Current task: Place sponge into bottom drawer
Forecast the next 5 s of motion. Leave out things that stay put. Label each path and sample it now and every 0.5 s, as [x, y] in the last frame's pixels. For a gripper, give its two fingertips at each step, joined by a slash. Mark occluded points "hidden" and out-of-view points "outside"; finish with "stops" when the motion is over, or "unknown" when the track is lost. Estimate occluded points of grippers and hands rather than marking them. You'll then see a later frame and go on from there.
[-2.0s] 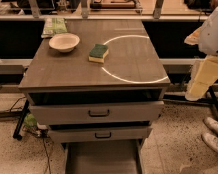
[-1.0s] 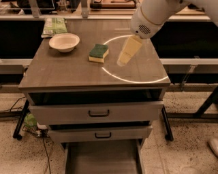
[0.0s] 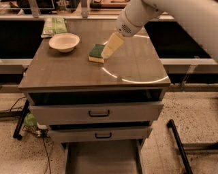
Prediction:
green and yellow sponge: [99, 53] [99, 53] [99, 53] [99, 53] [100, 53] [103, 51] [111, 44] [110, 44] [123, 47] [143, 53] [163, 58]
robot gripper: [104, 57]/[116, 31] [92, 56]/[106, 34] [86, 60]/[100, 38] [87, 60]/[100, 41] [89, 59]/[100, 44] [93, 56]/[103, 44] [100, 49]/[110, 36] [99, 49]/[109, 35] [111, 52]/[121, 38] [131, 58]/[140, 43] [150, 64]/[160, 48]

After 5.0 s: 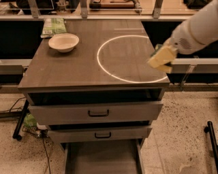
green and yellow sponge: [163, 58] [177, 70] [191, 82] [200, 111] [200, 130] [197, 139] [191, 145] [166, 162] [148, 167] [145, 166] [135, 162]
robot gripper: [150, 64]/[160, 48] [164, 76]/[174, 57] [178, 89]/[189, 67] [188, 119]/[194, 96] [188, 138]/[193, 114] [186, 148]/[191, 123] [180, 154]/[186, 129] [157, 173]/[161, 149] [142, 173]/[146, 155] [139, 173]/[143, 154] [128, 171]/[135, 150]

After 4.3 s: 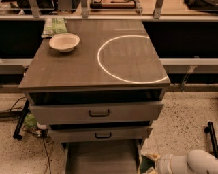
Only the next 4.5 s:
green and yellow sponge: [148, 168] [138, 163] [130, 160] [124, 158] [121, 158] [121, 160] hidden [125, 173] stops
robot gripper: [142, 173]/[145, 155] [132, 172]/[137, 151] [123, 168]/[130, 149] [117, 166]/[124, 147] [114, 165]/[122, 147] [113, 167]/[122, 147] [114, 170]/[126, 146] [118, 171]/[132, 146] [136, 163]/[145, 147] [156, 153]/[160, 146]

